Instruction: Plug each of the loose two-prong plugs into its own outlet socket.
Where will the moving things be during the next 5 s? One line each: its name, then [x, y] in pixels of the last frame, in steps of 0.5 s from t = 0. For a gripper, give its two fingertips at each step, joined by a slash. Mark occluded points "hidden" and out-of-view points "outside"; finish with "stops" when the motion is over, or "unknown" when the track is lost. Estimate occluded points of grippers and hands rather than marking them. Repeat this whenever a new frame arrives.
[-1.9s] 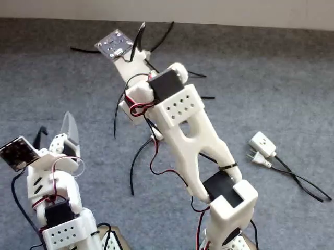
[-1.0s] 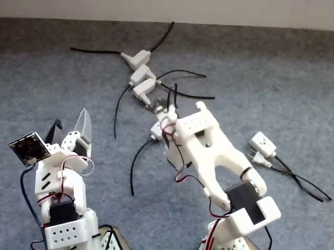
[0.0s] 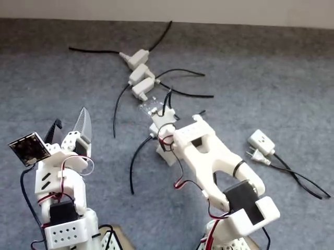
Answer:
white two-prong plug with black cord: [192, 160] [189, 159] [186, 157] [183, 159] [183, 159] [182, 159] [182, 159] [182, 159] [184, 151] [201, 149] [218, 161]
left gripper: [59, 123]/[83, 106] [59, 123]/[83, 107] [58, 123]/[82, 107] [58, 123]/[82, 107] [58, 123]/[83, 107] [58, 123]/[83, 107] [58, 123]/[83, 107] [58, 123]/[82, 107] [59, 123]/[83, 107] [103, 105]/[131, 104] [140, 107]/[170, 119]
right gripper: [174, 160]/[188, 149] [171, 162]/[184, 150] [167, 162]/[180, 151] [165, 164]/[175, 155] [166, 164]/[173, 156] [166, 163]/[172, 157] [166, 163]/[171, 157] [168, 161]/[172, 156] [165, 145]/[170, 140] [180, 141]/[184, 136] [193, 153]/[197, 148]

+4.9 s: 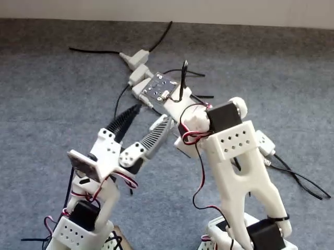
left gripper: [140, 105]/[171, 117] [142, 118]/[168, 129] [142, 115]/[169, 126] [145, 116]/[172, 130] [140, 118]/[165, 133] [116, 113]/[144, 120] [102, 111]/[131, 112] stops
right gripper: [197, 152]/[201, 146] [177, 158]/[181, 153] [182, 148]/[186, 143] [185, 146]/[189, 141] [187, 156]/[191, 150] [190, 165]/[195, 160] [191, 175]/[197, 170] [190, 177]/[199, 170] [189, 178]/[201, 170] [190, 180]/[201, 171] [192, 177]/[202, 169]

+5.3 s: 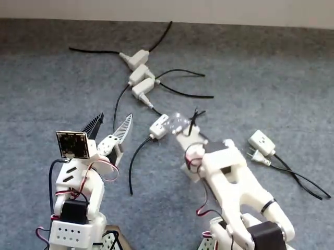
white two-prong plug with black cord: [204, 178] [201, 169] [198, 160] [196, 155] hidden hidden [198, 143] [198, 150] [200, 161] hidden [210, 168]
left gripper: [102, 113]/[131, 114] [106, 113]/[135, 115] [110, 114]/[139, 117] [112, 115]/[141, 118] [113, 115]/[142, 118] [113, 115]/[142, 118] [115, 115]/[144, 118] [124, 117]/[153, 123] [135, 117]/[161, 129] [141, 116]/[166, 131] [139, 114]/[166, 126]
right gripper: [193, 172]/[202, 165] [189, 163]/[198, 155] [184, 153]/[194, 145] [181, 147]/[190, 140] [180, 148]/[187, 142] [183, 143]/[188, 139] [184, 131]/[189, 126] [182, 133]/[187, 128] [181, 145]/[185, 140] [179, 152]/[183, 147] [178, 150]/[182, 145]

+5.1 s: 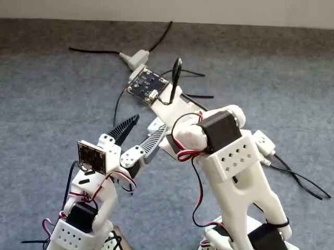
white two-prong plug with black cord: [210, 168] [210, 168] [191, 150] [191, 172] hidden [203, 176] stops
left gripper: [139, 114]/[166, 125] [139, 118]/[169, 126] [91, 109]/[121, 108] stops
right gripper: [178, 150]/[182, 145] [178, 152]/[182, 146] [179, 147]/[183, 141] [184, 172]/[188, 167] [181, 172]/[187, 165] [181, 174]/[190, 164] [181, 174]/[192, 164] [181, 173]/[192, 163] [181, 172]/[192, 161] [183, 171]/[192, 162] [184, 171]/[192, 163]

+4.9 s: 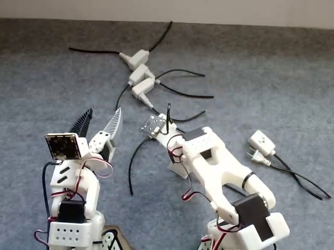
white two-prong plug with black cord: [205, 175] [205, 175] [207, 175] [209, 173] [208, 158] [198, 158] [187, 162] [186, 154] [188, 133] [188, 138] [189, 161]
left gripper: [91, 108]/[121, 107] [91, 108]/[121, 107] [91, 108]/[121, 107] [91, 108]/[121, 107] [96, 109]/[126, 109] [112, 113]/[140, 118] [128, 118]/[154, 129] [132, 120]/[156, 133] [130, 115]/[154, 127] [131, 116]/[155, 128] [132, 120]/[157, 131]
right gripper: [184, 171]/[193, 162] [185, 171]/[191, 164] [188, 170]/[192, 164] [192, 165]/[196, 160] [191, 145]/[195, 140] [180, 147]/[184, 141] [169, 153]/[174, 147] [169, 151]/[173, 145] [172, 143]/[176, 137] [171, 143]/[177, 137] [172, 150]/[182, 139]

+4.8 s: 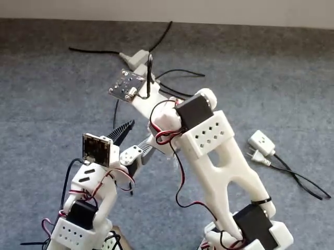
white two-prong plug with black cord: [189, 150] [188, 177] [190, 176] [190, 176] [192, 174] [192, 174] [192, 174] [191, 174] [191, 174] [193, 178] [194, 179]
left gripper: [134, 120]/[158, 133] [129, 119]/[156, 129] [70, 142]/[100, 132] [62, 143]/[91, 131] stops
right gripper: [170, 144]/[180, 134] [175, 158]/[185, 146] [177, 179]/[186, 166] [180, 186]/[187, 173] [181, 185]/[186, 172] [180, 188]/[184, 173] [181, 188]/[184, 174] [181, 188]/[183, 176] [183, 187]/[184, 178] [184, 186]/[184, 179] [184, 187]/[184, 181]

